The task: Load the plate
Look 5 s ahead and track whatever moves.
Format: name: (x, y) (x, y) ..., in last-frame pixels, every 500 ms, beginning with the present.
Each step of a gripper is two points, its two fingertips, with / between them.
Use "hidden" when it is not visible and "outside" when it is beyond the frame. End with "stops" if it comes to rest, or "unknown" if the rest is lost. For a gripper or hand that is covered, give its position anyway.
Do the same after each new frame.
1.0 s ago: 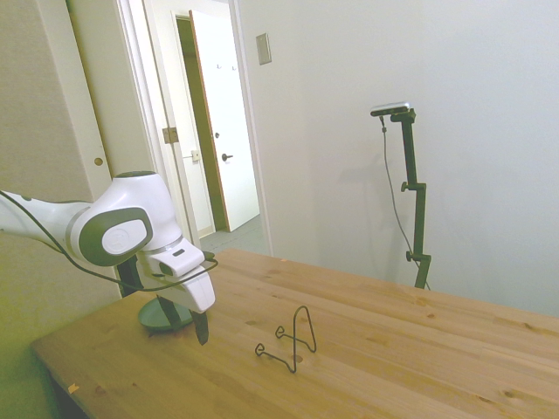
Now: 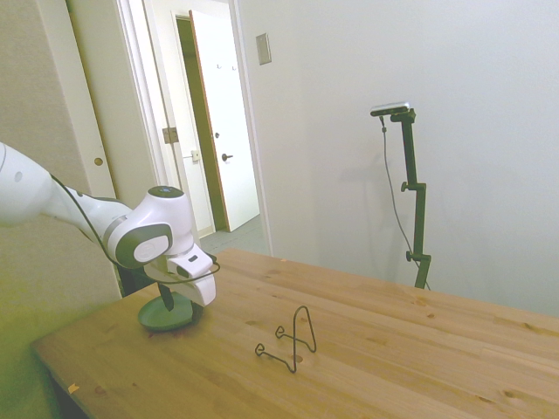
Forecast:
green plate: (171, 312) (171, 312) (171, 312) (171, 312) (171, 312) (171, 312) (170, 312) (178, 298) (212, 291) (254, 290) (272, 291)
gripper: (195, 320)/(172, 307) (202, 326)/(179, 311) (206, 321)/(183, 307) (203, 320)/(181, 306) (200, 320)/(187, 311) (198, 320)/(193, 317) (194, 319)/(194, 319) (193, 287)/(193, 287) (219, 267)/(219, 267) (262, 264)/(262, 264) (281, 253)/(281, 253)

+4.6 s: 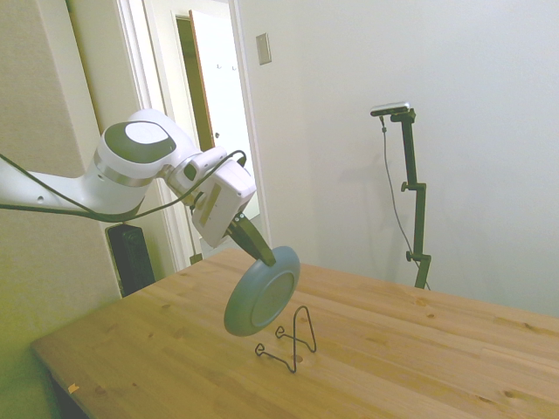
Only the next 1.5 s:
green plate: (262, 291) (274, 291) (284, 294) (283, 307)
gripper: (268, 262)/(268, 262) (280, 250)/(280, 250) (287, 257)/(287, 257) (287, 272)/(287, 272)

